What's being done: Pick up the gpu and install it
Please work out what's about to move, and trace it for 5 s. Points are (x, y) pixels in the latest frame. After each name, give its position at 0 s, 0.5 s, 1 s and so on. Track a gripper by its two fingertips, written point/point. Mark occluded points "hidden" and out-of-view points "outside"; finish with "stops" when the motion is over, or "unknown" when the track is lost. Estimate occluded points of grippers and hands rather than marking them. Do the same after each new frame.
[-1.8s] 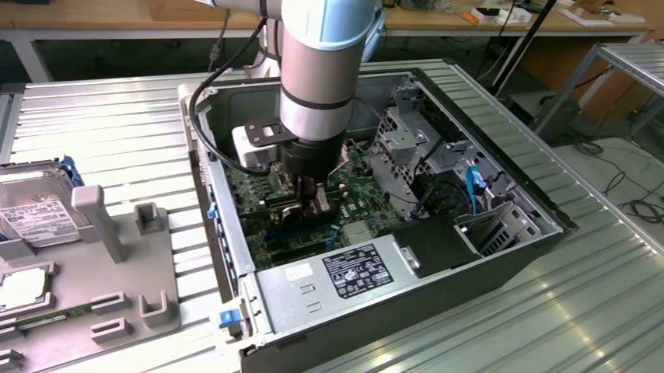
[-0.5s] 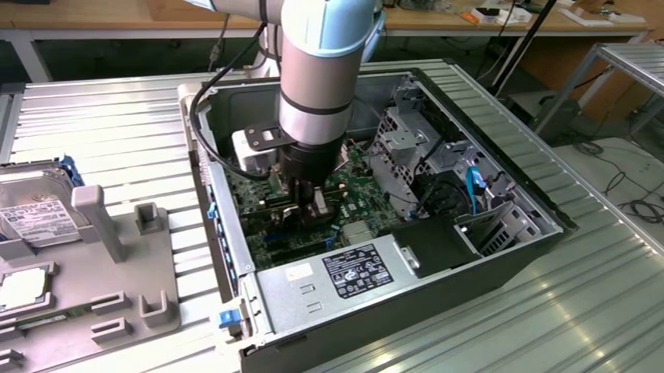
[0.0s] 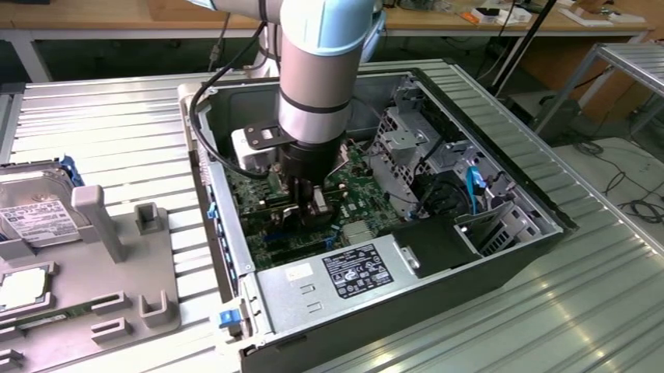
gripper: (295, 205)/(304, 227) (296, 204)/(302, 218) (297, 206)/(301, 215) (296, 204)/(302, 217) (296, 199)/(303, 215) (297, 190)/(305, 206) (296, 187)/(306, 208) (295, 184)/(307, 210) (296, 186)/(306, 209) (298, 191)/(304, 205) (300, 196)/(302, 200)

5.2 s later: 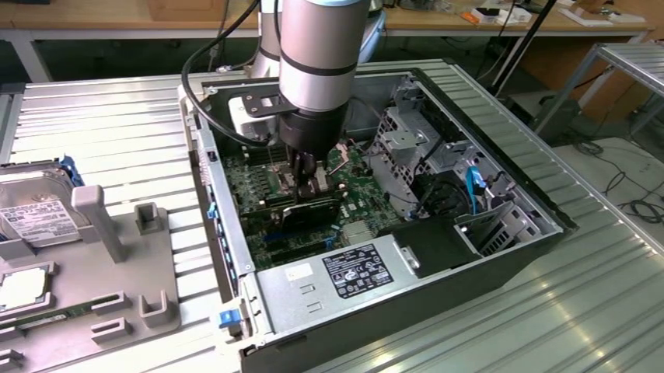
gripper: (301, 198)/(301, 198) (301, 198)/(301, 198) (301, 198)/(301, 198) (301, 198)/(301, 198) (295, 200)/(295, 200) (292, 204)/(292, 204) (287, 205)/(287, 205) (285, 206)/(286, 207) (285, 204)/(286, 204) (284, 196)/(284, 196) (273, 197)/(273, 197)

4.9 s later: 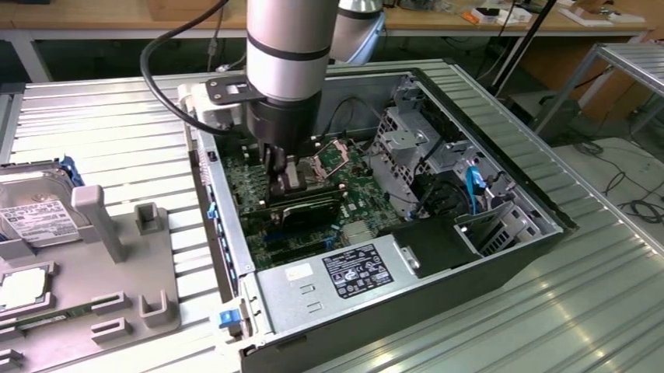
gripper: (275, 197)/(275, 197) (263, 198)/(263, 199) (252, 200)/(252, 200) (241, 201)/(241, 201) (236, 201)/(236, 202) (235, 198)/(236, 199) (235, 195)/(235, 195) (235, 198)/(235, 198) (235, 199)/(235, 200) stops

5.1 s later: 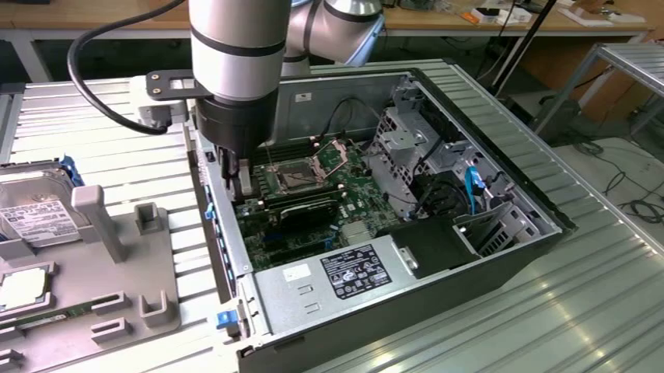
gripper: (232, 204)/(232, 204) (232, 206)/(232, 206) (233, 204)/(233, 205) (233, 200)/(234, 201) (239, 196)/(239, 196) (245, 195)/(245, 195) (259, 195)/(259, 195) (276, 196)/(276, 196) (290, 198)/(291, 198) (299, 201)/(299, 201) (299, 203)/(300, 203)

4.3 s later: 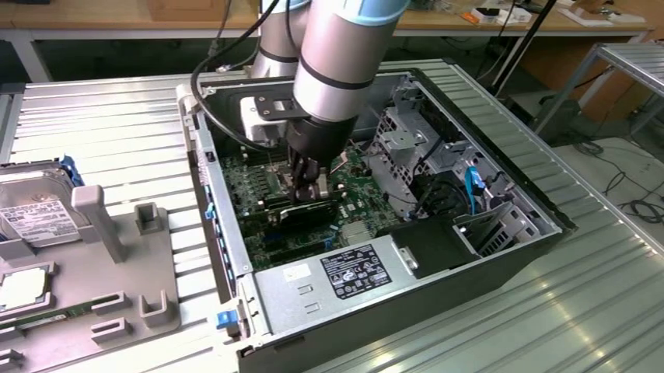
gripper: (297, 199)/(297, 200) (299, 202)/(299, 202) (299, 205)/(300, 205) (300, 205)/(300, 205) (301, 198)/(301, 198) (301, 197)/(301, 197) (298, 196)/(298, 196) (285, 196)/(285, 196) (276, 196)/(276, 196) (266, 195)/(266, 195) (257, 194)/(258, 194)

